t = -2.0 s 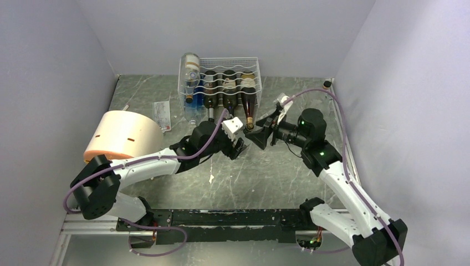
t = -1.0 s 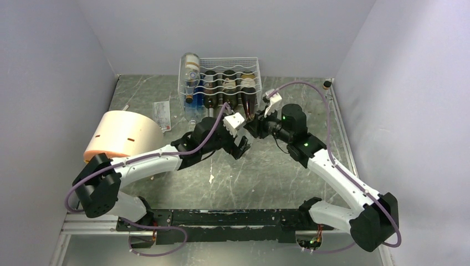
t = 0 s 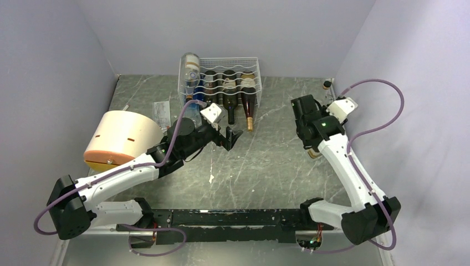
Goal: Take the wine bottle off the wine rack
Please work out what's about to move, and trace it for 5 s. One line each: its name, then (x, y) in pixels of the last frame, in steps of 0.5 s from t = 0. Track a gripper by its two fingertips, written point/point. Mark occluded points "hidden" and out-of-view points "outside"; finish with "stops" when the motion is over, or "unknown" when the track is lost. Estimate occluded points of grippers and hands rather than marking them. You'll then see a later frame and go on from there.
clear bottle with black and gold label: (320, 138) (322, 129) stops
robot's left gripper: (226, 115)/(243, 131) (224, 115)/(242, 130) (224, 114)/(242, 130) (224, 114)/(241, 130) (215, 109)/(234, 122) (183, 101)/(205, 106) (171, 93)/(191, 92) (182, 99)/(198, 99) (189, 97)/(200, 97) (190, 97)/(196, 96) (190, 100)/(194, 98)
robot's right gripper: (331, 123)/(336, 128) (334, 116)/(338, 122) (334, 114)/(339, 122) (328, 99)/(343, 119) (281, 101)/(302, 99) (255, 121)/(270, 119) (270, 119)/(288, 121) (271, 124)/(290, 123) stops

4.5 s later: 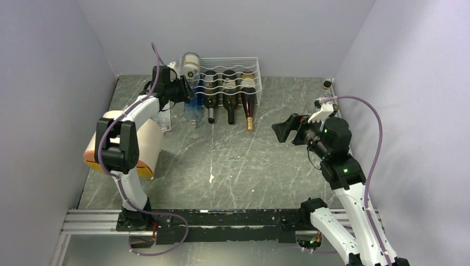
clear bottle with cream label: (190, 72) (189, 75) (201, 79) (210, 90) (210, 107) (209, 118) (207, 129) (212, 136) (214, 140) stops
robot's left gripper: (190, 97)/(196, 96) (189, 100)/(193, 98) (192, 94)/(195, 92) (194, 92)/(196, 89) (193, 97)/(196, 94) (192, 99)/(196, 97) (199, 113)/(204, 114) (205, 123)/(211, 126) (203, 120)/(217, 127) (182, 74)/(206, 83) (152, 85)/(179, 86)
robot's right gripper: (273, 125)/(293, 124) (271, 125)/(290, 125) (269, 126)/(288, 126) (268, 126)/(286, 126) (261, 127)/(279, 128) (240, 134)/(258, 132) (238, 134)/(257, 132) (239, 135)/(257, 132) (242, 135)/(261, 133) (229, 136)/(246, 129) (205, 128)/(223, 119)

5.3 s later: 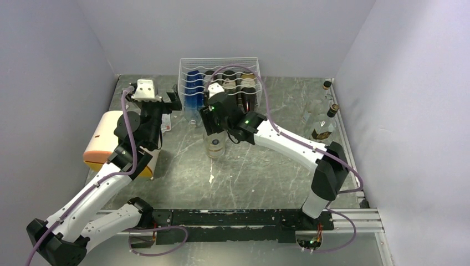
clear bottle with cream label: (214, 140) (218, 140) (253, 145) (282, 151) (306, 151) (318, 150) (321, 150) stops
robot's left gripper: (147, 83)/(175, 84) (148, 83)/(175, 84) (151, 84)/(177, 85) (155, 85)/(179, 87) stops
robot's right gripper: (205, 125)/(218, 119) (214, 126)/(221, 122) (247, 122)/(256, 120) (286, 137)/(295, 137) (311, 137)/(319, 141) (327, 139)/(334, 145) (332, 135)/(338, 141) (333, 135)/(339, 141) (335, 112)/(353, 130) (271, 106)/(290, 105) (235, 133)/(256, 130)

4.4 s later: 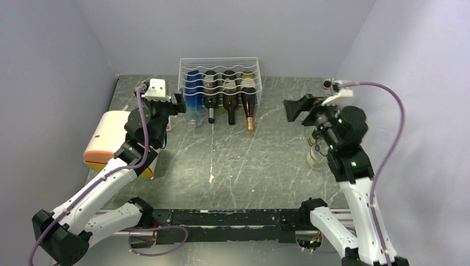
red wine bottle with gold foil: (249, 98) (249, 98) (249, 98) (249, 98) (249, 100) (252, 113) (259, 129) (261, 141) (255, 151) (249, 159) (246, 162)
robot's left gripper: (157, 86)/(181, 88) (157, 86)/(181, 88) (158, 86)/(182, 88) (159, 86)/(183, 88) (159, 86)/(183, 88) (159, 86)/(183, 89) (166, 87)/(189, 91) (199, 91)/(219, 104) (237, 124)/(243, 148) (249, 146)/(249, 170) (249, 152)/(249, 173)
robot's right gripper: (284, 100)/(306, 101) (233, 133)/(254, 129) (241, 127)/(261, 125) (239, 119)/(253, 118) (245, 118)/(252, 118) (250, 133)/(257, 133) (260, 151)/(268, 151) (264, 159)/(271, 159) (263, 169)/(271, 167) (254, 172)/(261, 170) (252, 177)/(258, 174)

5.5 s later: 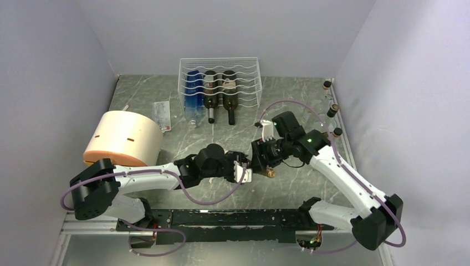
red wine bottle with gold foil: (244, 162) (238, 159) (237, 156) (252, 152) (292, 163) (319, 172) (319, 169) stops
robot's left gripper: (248, 156)/(248, 171) (243, 145)/(248, 159) (241, 140)/(247, 154) (243, 133)/(255, 154) (234, 118)/(250, 139) (224, 113)/(243, 131) (214, 108)/(235, 123) (206, 105)/(228, 117) (184, 95)/(208, 102) (171, 91)/(197, 95) (174, 92)/(199, 96)
robot's right gripper: (249, 171)/(258, 167) (252, 152)/(271, 148) (244, 143)/(257, 143) (257, 141)/(262, 141) (314, 148)/(322, 151) (333, 152)/(341, 157) (331, 149)/(339, 153) (332, 130)/(357, 145) (266, 103)/(292, 98) (228, 119)/(247, 116) (221, 115)/(238, 115)

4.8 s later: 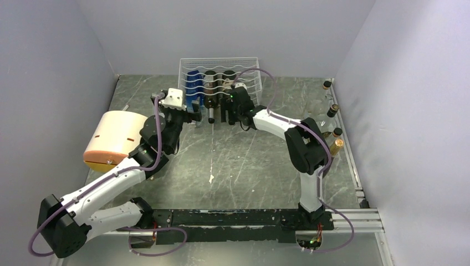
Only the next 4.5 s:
dark green wine bottle: (230, 95) (231, 100) (233, 108) (241, 124) (246, 141) (243, 156) (238, 156) (234, 151) (247, 138) (274, 114)
robot's left gripper: (173, 91)/(199, 96) (174, 92)/(198, 96) (178, 93)/(202, 98) (201, 97)/(220, 110) (238, 128)/(242, 153) (244, 147)/(243, 170) (242, 143)/(245, 161) (238, 138)/(245, 155) (233, 121)/(246, 140) (208, 101)/(228, 114)
robot's right gripper: (222, 117)/(239, 115) (226, 117)/(234, 117) (232, 129)/(238, 129) (245, 143)/(251, 142) (255, 155)/(261, 153) (251, 167)/(256, 164) (247, 153)/(256, 149) (243, 136)/(250, 135) (254, 123)/(260, 123) (284, 96)/(291, 98)

